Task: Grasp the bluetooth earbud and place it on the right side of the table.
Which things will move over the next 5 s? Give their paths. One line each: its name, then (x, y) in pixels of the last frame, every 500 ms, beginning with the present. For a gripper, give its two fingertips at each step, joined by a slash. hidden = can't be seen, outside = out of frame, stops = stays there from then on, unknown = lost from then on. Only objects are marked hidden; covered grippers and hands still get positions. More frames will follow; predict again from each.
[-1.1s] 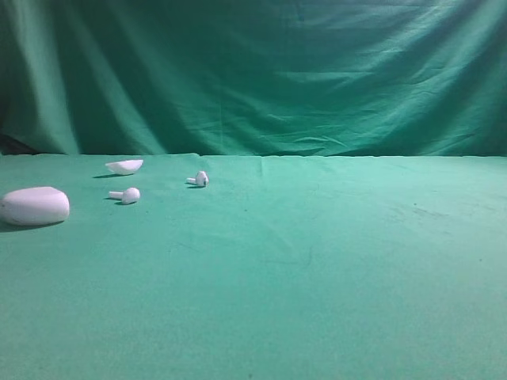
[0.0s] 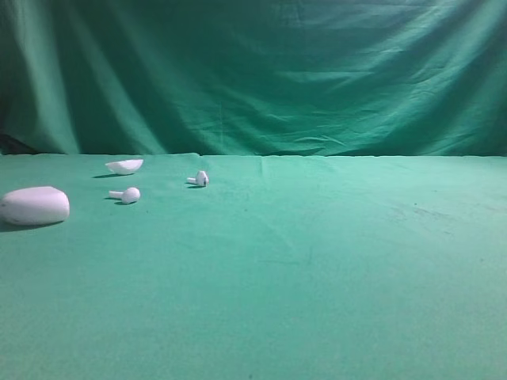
white bluetooth earbud: (199, 179) (199, 179) (199, 179) (199, 179) (199, 179) (198, 179) hidden hidden hidden hidden (504, 197)
black robot gripper: outside outside (362, 40)/(375, 42) (289, 91)/(311, 91) (200, 158)/(229, 155) (179, 181)/(207, 178) outside outside outside outside (490, 200)/(505, 199)

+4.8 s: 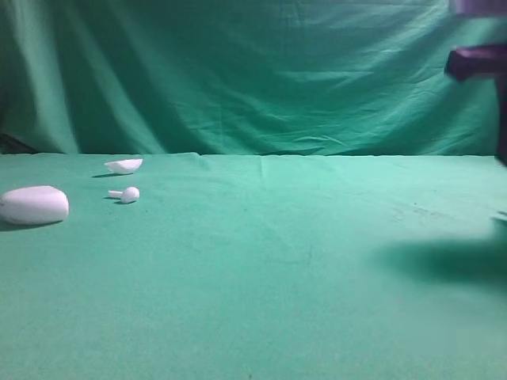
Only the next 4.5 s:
black robot gripper: outside (482, 204)/(496, 200) (469, 189)/(478, 183) (471, 121)/(478, 120) outside outside outside outside outside outside

